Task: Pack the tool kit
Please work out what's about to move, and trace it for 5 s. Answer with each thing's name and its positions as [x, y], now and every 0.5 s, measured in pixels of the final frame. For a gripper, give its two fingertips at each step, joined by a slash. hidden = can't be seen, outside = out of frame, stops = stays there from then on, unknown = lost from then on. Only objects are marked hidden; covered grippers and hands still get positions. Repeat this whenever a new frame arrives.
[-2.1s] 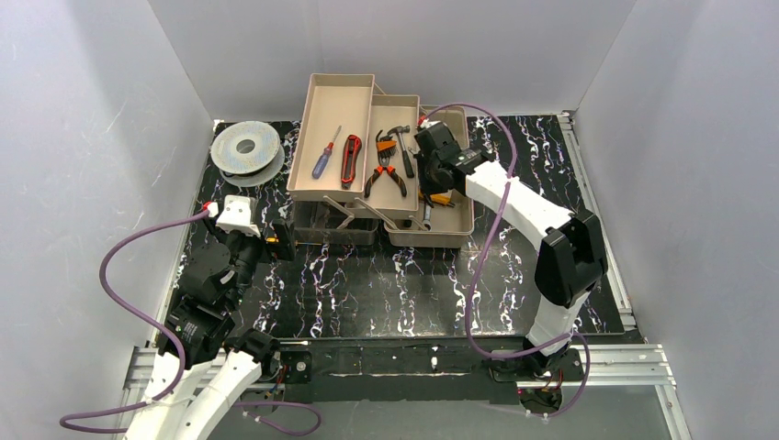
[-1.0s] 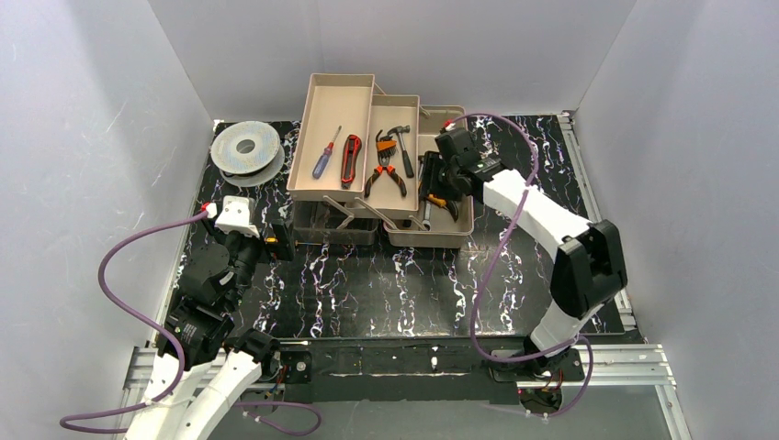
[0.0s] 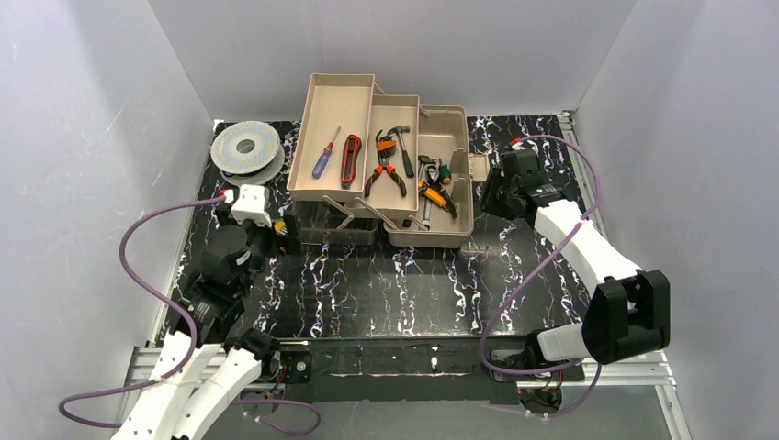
beige toolbox with translucent lid: [381, 165] [381, 165] [379, 165] [379, 165] [379, 165] [379, 165] [381, 164] [384, 164] [388, 162] [393, 157] [405, 151]
robot's left gripper: [259, 213]/[300, 219] [261, 219]/[300, 214] [228, 212]/[253, 189] [261, 221]/[269, 194] [280, 223]/[288, 204] [297, 219]/[302, 209] [302, 207]/[303, 207] [301, 202]/[302, 201] [302, 184]/[304, 184] [330, 155]/[332, 155] [391, 147]/[392, 148]
robot's right gripper: [477, 205]/[490, 209] [472, 218]/[490, 223] [470, 204]/[491, 210] [455, 207]/[474, 212] [457, 212]/[473, 216] [456, 214]/[470, 217] [457, 214]/[471, 217] [461, 212]/[475, 216] [466, 210]/[479, 214] [463, 212]/[478, 216] [483, 204]/[499, 211]

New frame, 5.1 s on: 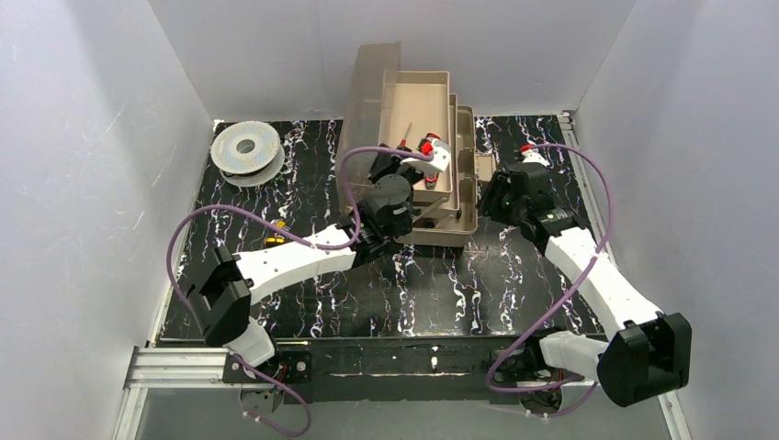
beige toolbox with translucent lid: [408, 150] [415, 150] [428, 156] [435, 163] [435, 163] [434, 163] [425, 167] [417, 169] stops
robot's left gripper: [387, 146]/[388, 147] [434, 161]/[460, 178] [465, 188]/[491, 207] [380, 151]/[406, 150] [375, 164]/[398, 158] [386, 175]/[406, 166] [358, 202]/[380, 196] [328, 178]/[354, 171] [359, 156]/[381, 146] [390, 139]/[410, 132] [393, 136]/[412, 128]
robot's right gripper: [478, 203]/[495, 209] [502, 213]/[517, 223] [506, 210]/[521, 221] [493, 180]/[513, 192] [475, 157]/[498, 168] [454, 167]/[478, 177] [423, 187]/[448, 193] [454, 179]/[479, 190] [490, 192]/[503, 209] [469, 193]/[470, 194] [459, 181]/[459, 182]

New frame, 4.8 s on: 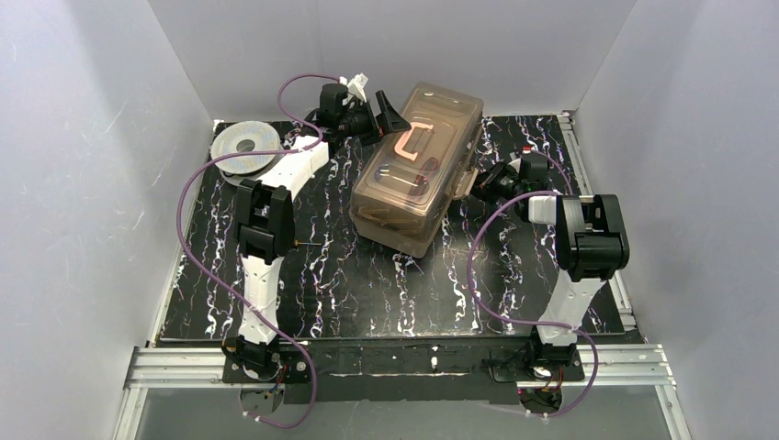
robot's left gripper: [393, 136]/[412, 128] [393, 136]/[412, 129] [393, 136]/[412, 129] [393, 136]/[412, 130] [392, 137]/[412, 132] [392, 138]/[412, 134] [391, 139]/[410, 134] [385, 139]/[407, 134] [331, 159]/[362, 154] [270, 211]/[305, 202] [260, 217]/[295, 212]
robot's right gripper: [459, 182]/[459, 183] [456, 186]/[456, 186] [457, 187]/[457, 187] [461, 186]/[461, 186] [466, 182]/[466, 182] [467, 190]/[467, 190] [456, 189]/[456, 189] [458, 181]/[469, 190] [490, 167]/[513, 178] [505, 189]/[534, 193] [518, 208]/[551, 214]

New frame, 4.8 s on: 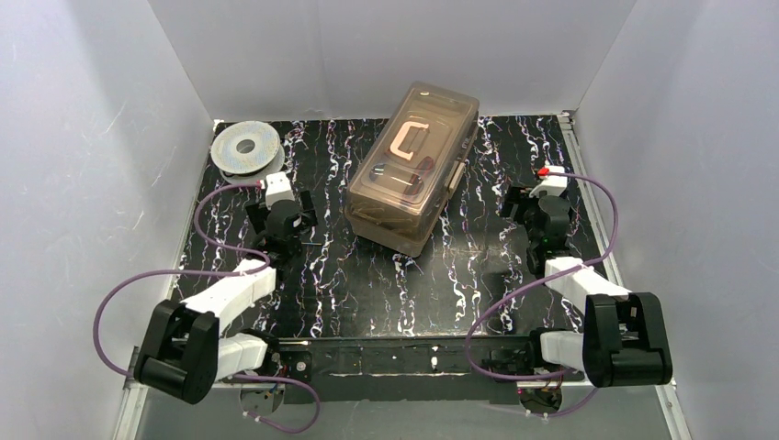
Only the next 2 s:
robot's left gripper: [267, 213]/[302, 206] [258, 219]/[292, 215] [260, 221]/[291, 219] [265, 222]/[297, 221] [266, 221]/[298, 220]
robot's right gripper: [507, 193]/[538, 196] [513, 221]/[545, 225] [513, 214]/[545, 219] stops

